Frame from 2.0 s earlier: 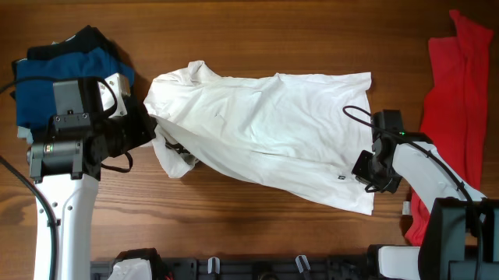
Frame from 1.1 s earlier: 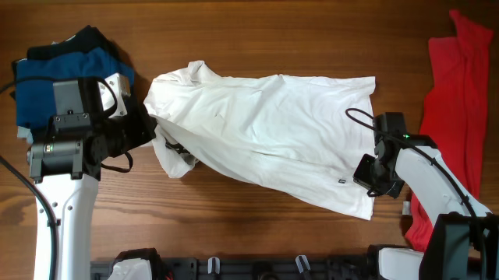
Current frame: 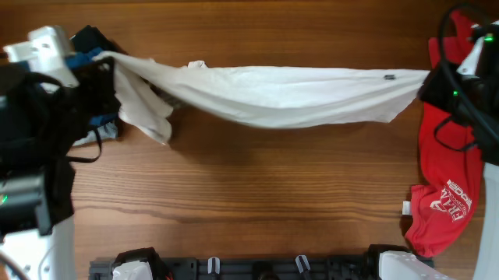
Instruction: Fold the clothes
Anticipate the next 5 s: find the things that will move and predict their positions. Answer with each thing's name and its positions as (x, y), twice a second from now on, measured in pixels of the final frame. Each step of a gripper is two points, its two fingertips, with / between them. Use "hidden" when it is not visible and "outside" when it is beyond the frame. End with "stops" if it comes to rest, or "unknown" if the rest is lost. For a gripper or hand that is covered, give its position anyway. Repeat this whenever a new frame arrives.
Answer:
white Puma T-shirt: (251, 97) (251, 102) (129, 156) (134, 154) stops
robot's left gripper: (114, 67)/(114, 67) (60, 62)/(60, 62) (82, 35)/(82, 35) (85, 42)/(85, 42) (55, 58)/(55, 58) stops
robot's right gripper: (440, 78)/(440, 78) outside (453, 54)/(453, 54) (358, 67)/(359, 67) (225, 122)/(241, 114) (181, 167)/(193, 159) (190, 172)/(201, 166) (193, 171)/(203, 165) (190, 168)/(201, 162) (182, 160)/(193, 154) (182, 166)/(192, 160)

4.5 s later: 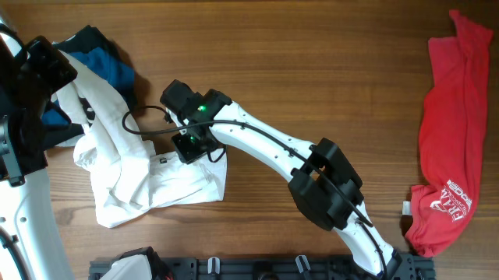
white Puma T-shirt: (133, 157) (133, 157) (133, 157) (133, 157) (133, 157) (146, 144) (183, 114) (209, 99) (215, 93) (232, 89) (249, 94)
robot's left gripper: (53, 60)/(53, 60) (53, 60)/(53, 60) (53, 61)/(53, 61) (53, 61)/(53, 61) (53, 61)/(53, 61) (53, 61)/(53, 61) (43, 45)/(43, 45) (28, 48)/(28, 48) (34, 38)/(34, 38) (4, 36)/(4, 36) (40, 12)/(40, 12)
robot's right gripper: (182, 160)/(193, 154) (182, 166)/(192, 160) (182, 164)/(192, 158) (182, 168)/(192, 162) (186, 166)/(188, 165) (205, 136)/(205, 136) (308, 59)/(308, 59) (409, 53)/(409, 53) (408, 49)/(408, 49) outside (472, 11)/(472, 11)

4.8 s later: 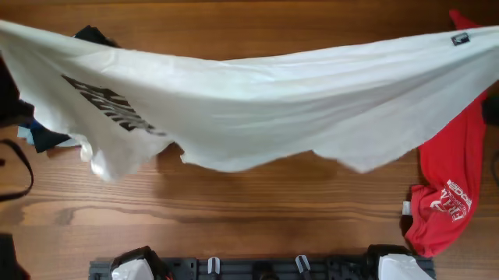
white Puma T-shirt: (243, 101) (258, 82) (272, 64) (287, 45) (268, 65) (253, 87) (249, 113) (246, 122) (246, 117) stops
robot's left gripper: (11, 44)/(12, 44) outside outside (147, 37)/(147, 37) (162, 94)/(162, 94) (156, 120)/(156, 120) (138, 163)/(138, 163) (131, 158)/(131, 158) (123, 121)/(123, 121) (128, 118)/(128, 118) (132, 113)/(132, 113)
robot's right gripper: outside outside outside (447, 42)/(447, 42) (406, 86)/(406, 86) (389, 126)/(389, 127) (393, 168)/(394, 168) (394, 177)/(394, 177) (381, 152)/(381, 152) (377, 142)/(378, 143) (378, 139)/(378, 139)

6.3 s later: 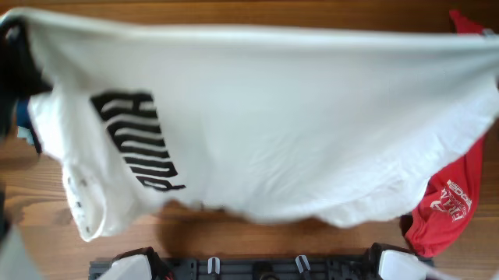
white Puma T-shirt: (254, 124) (263, 105) (272, 86) (278, 73) (272, 87) (268, 94) (268, 96) stops
robot's left gripper: (45, 31)/(45, 31) outside outside (163, 88)/(163, 88) (160, 130)/(160, 130) (154, 152)/(154, 152) (145, 157)/(145, 157) (151, 122)/(151, 122) (156, 113)/(156, 113) (157, 107)/(157, 107) (143, 112)/(170, 102)
robot's right gripper: outside outside outside (425, 88)/(425, 88) (392, 136)/(393, 136) (421, 156)/(422, 156) (430, 156)/(430, 156) (420, 139)/(420, 139) (415, 123)/(415, 123) (402, 124)/(402, 124) (395, 120)/(412, 132)

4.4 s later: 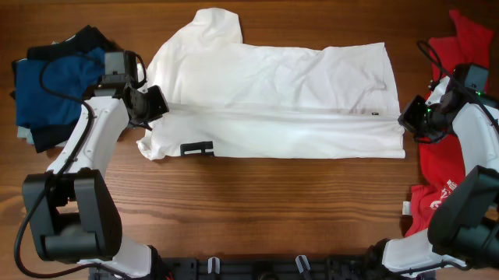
robot's left gripper: (156, 109)/(156, 109) (143, 112)/(170, 102) (139, 123)/(168, 112) (150, 146)/(177, 135) (145, 152)/(172, 142) (145, 154)/(171, 145) (148, 151)/(169, 143) (154, 147)/(162, 144) (125, 141)/(130, 140) (138, 152)/(158, 145) (150, 153)/(160, 150)
robot's right gripper: (402, 123)/(403, 123) (394, 120)/(410, 131) (397, 122)/(414, 133) (376, 136)/(390, 144) (377, 140)/(389, 147) (374, 151)/(383, 156) (377, 150)/(385, 155) (382, 152)/(390, 158) stops

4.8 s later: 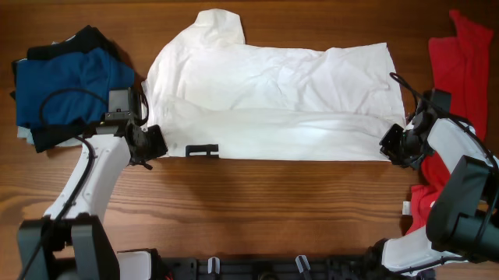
white Puma T-shirt: (271, 100) (271, 100) (270, 100) (269, 100) (268, 102) (266, 104) (264, 110) (265, 117) stops
robot's left gripper: (146, 151)/(158, 147) (152, 151)/(158, 149) (135, 132)/(135, 132) (134, 151)/(144, 148) (144, 151)/(151, 148) (132, 150)/(132, 150) (119, 160)/(120, 160) (122, 178)/(122, 178) (100, 174)/(131, 148) (126, 91)/(163, 76) (142, 36)/(174, 24)
robot's right gripper: (384, 152)/(391, 158) (384, 152)/(391, 158) (384, 152)/(391, 158) (384, 152)/(391, 158) (384, 152)/(391, 158) (384, 152)/(391, 158) (384, 153)/(391, 158) (391, 173)/(396, 177) (410, 141)/(425, 154) (398, 136)/(415, 147) (396, 139)/(413, 149)

